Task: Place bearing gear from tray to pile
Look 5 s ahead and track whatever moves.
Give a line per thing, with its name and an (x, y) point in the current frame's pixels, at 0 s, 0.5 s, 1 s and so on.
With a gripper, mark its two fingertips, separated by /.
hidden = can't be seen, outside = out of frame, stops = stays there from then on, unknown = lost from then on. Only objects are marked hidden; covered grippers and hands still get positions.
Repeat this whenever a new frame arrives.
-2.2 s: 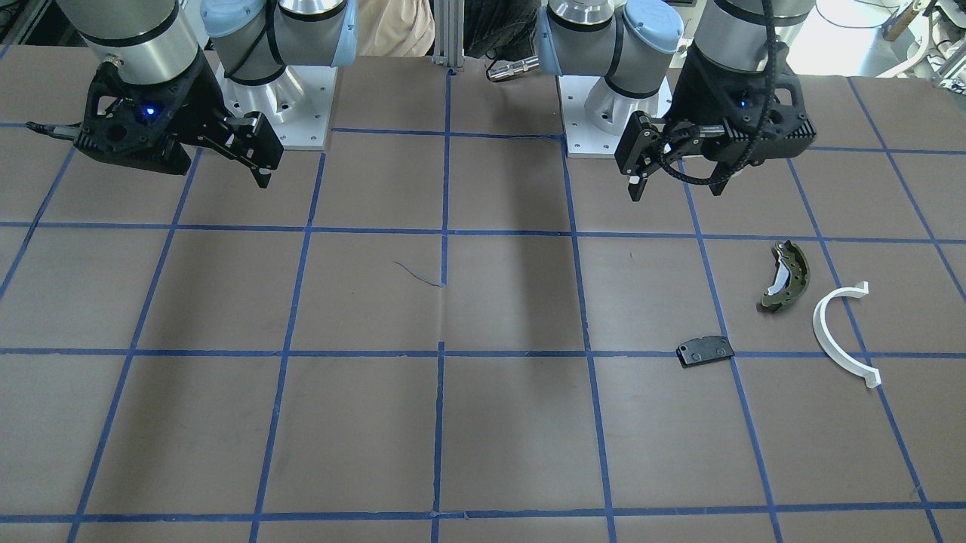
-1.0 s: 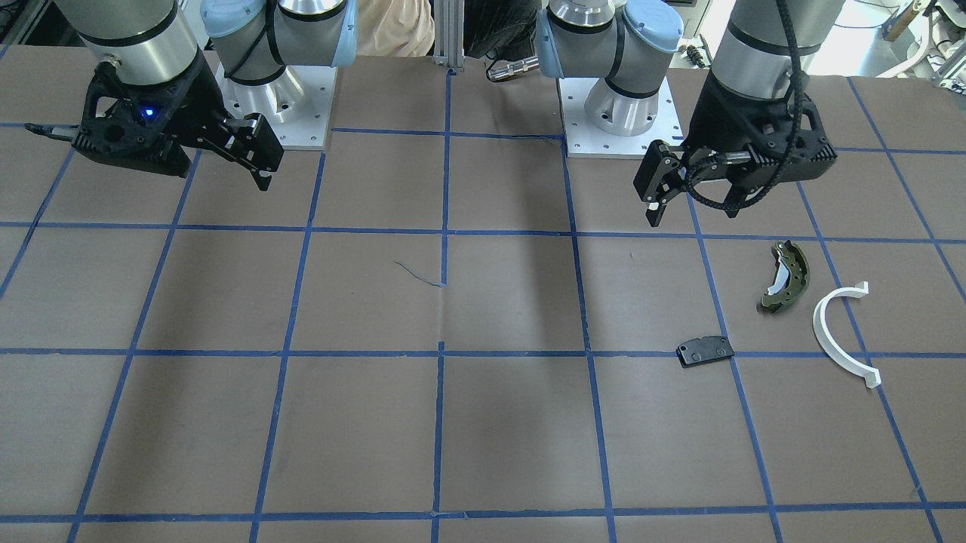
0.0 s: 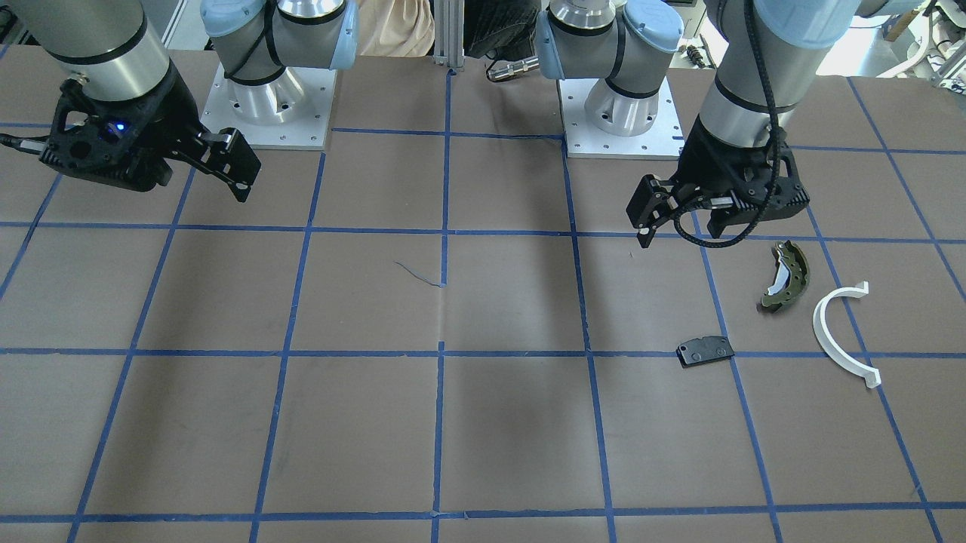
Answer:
robot's left gripper: (710, 236)/(646, 245) (724, 235)/(658, 246) (736, 201)/(663, 211) (741, 191)/(667, 203) (742, 176)/(667, 186) (738, 163)/(660, 168) (708, 176)/(634, 180) (700, 170)/(625, 165) (708, 185)/(632, 178) (737, 191)/(657, 188) (720, 192)/(643, 189)
robot's right gripper: (242, 196)/(170, 180) (151, 209)/(77, 199) (31, 232)/outside outside outside outside outside outside outside outside outside

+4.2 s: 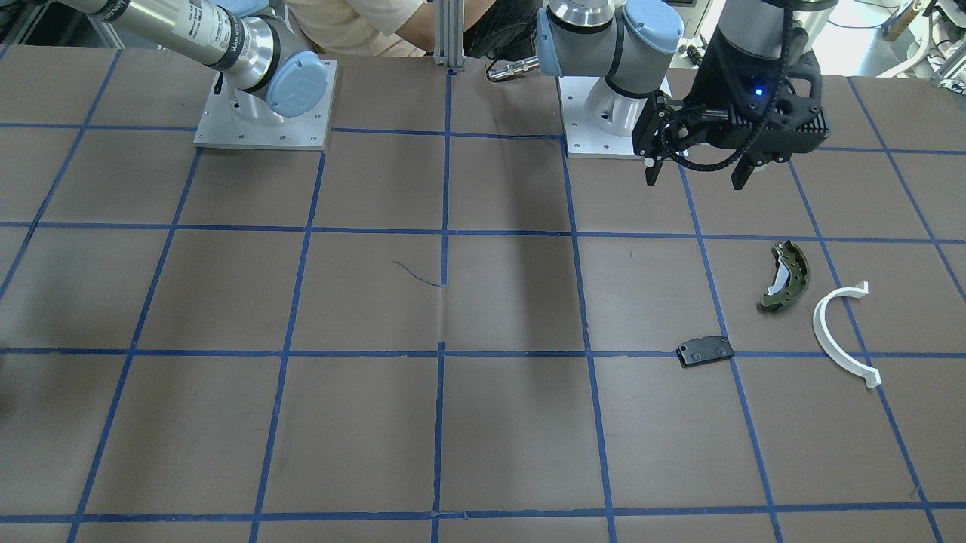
robot's left gripper: (728, 185)/(650, 180) (727, 193)/(648, 189) (718, 190)/(642, 191) (723, 190)/(647, 192) (715, 193)/(640, 193) stops
robot's right gripper: outside outside outside outside outside outside (129, 321)/(113, 324) (278, 307)/(262, 307) (402, 314)/(387, 313) (459, 309)/(446, 307) (477, 311)/(463, 309)

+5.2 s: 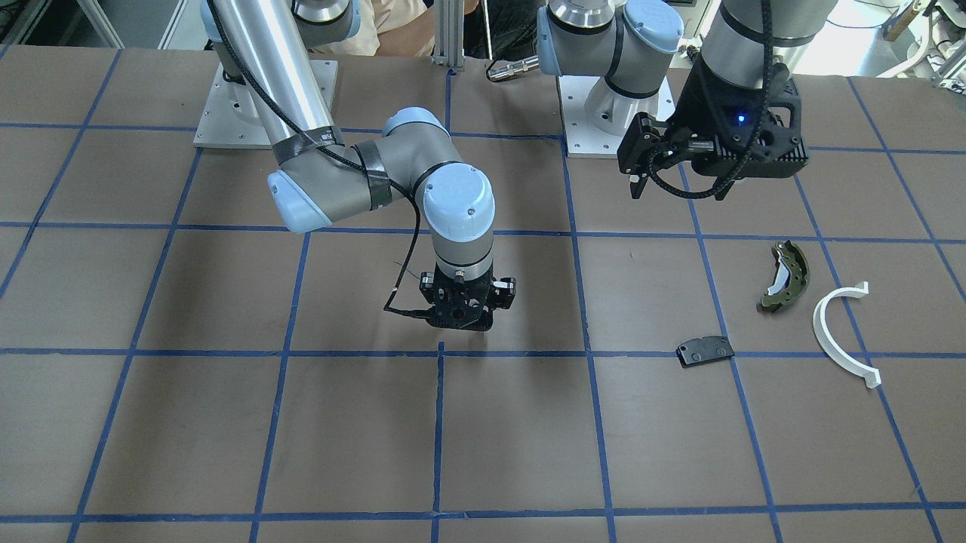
robot's left gripper: (712, 195)/(637, 194) (666, 195)/(597, 195) (562, 239)/(501, 242) (512, 253)/(458, 256) (501, 273)/(448, 275) (498, 288)/(447, 290) (500, 299)/(450, 301) (500, 304)/(449, 306) (492, 308)/(457, 309) (483, 310)/(470, 311) (519, 316)/(505, 317)
robot's right gripper: (487, 312)/(452, 309) (446, 313)/(388, 315) (336, 313)/(272, 325) (186, 320)/(118, 347) (76, 303)/(9, 342) (5, 281)/outside outside outside outside outside outside

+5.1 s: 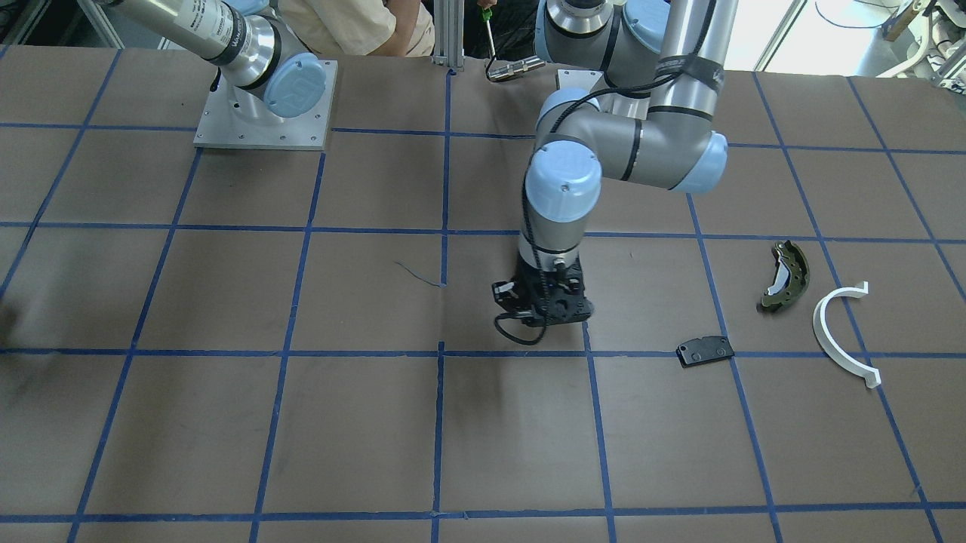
robot's left gripper: (532, 317)/(519, 319) (657, 312)/(644, 314) (726, 305)/(712, 305) (735, 304)/(721, 304) (743, 303)/(710, 301) (757, 303)/(705, 300) (772, 301)/(714, 303) (755, 242)/(686, 241) (714, 214)/(643, 210) (719, 240)/(644, 235) (716, 236)/(642, 232)
robot's right gripper: outside outside outside outside outside (29, 346)/(21, 359) (172, 354)/(164, 367) (302, 331)/(295, 343) (386, 321)/(380, 333) (436, 307)/(430, 318) (465, 287)/(460, 297)

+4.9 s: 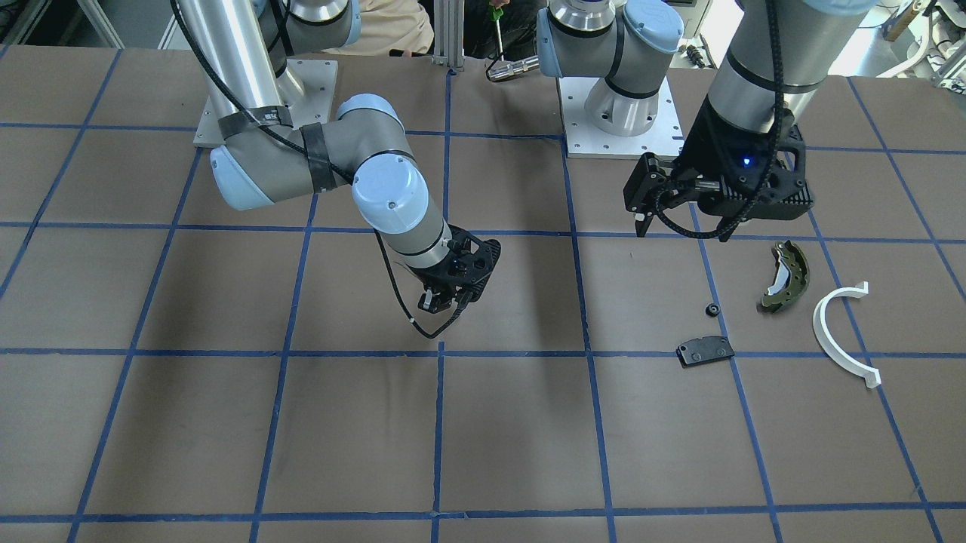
robot's left gripper: (716, 236)/(642, 231) (713, 235)/(640, 230) (693, 242)/(622, 238) (574, 263)/(516, 265) (513, 279)/(461, 283) (493, 298)/(443, 302) (490, 301)/(446, 305) (480, 307)/(465, 309) (489, 311)/(476, 311) (597, 318)/(584, 319) (730, 311)/(717, 311)
robot's right gripper: (462, 288)/(457, 299) (474, 277)/(458, 309) (419, 293)/(386, 337) (309, 275)/(252, 306) (263, 234)/(193, 238) (249, 210)/(176, 205) (254, 200)/(181, 197) stops

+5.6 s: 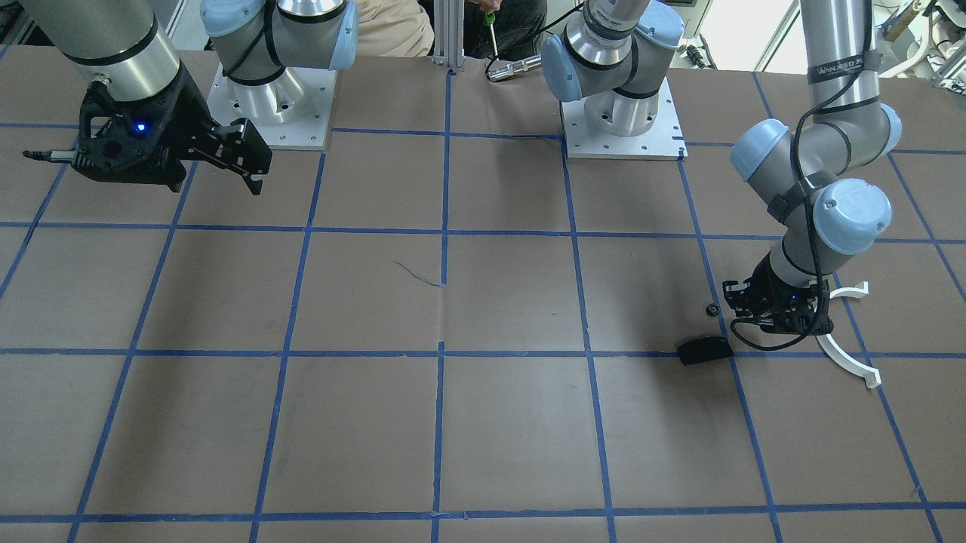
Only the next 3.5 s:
robot's left gripper: (750, 313)/(737, 312) (750, 310)/(722, 309) (773, 310)/(718, 308) (739, 257)/(675, 263) (665, 204)/(594, 202) stops

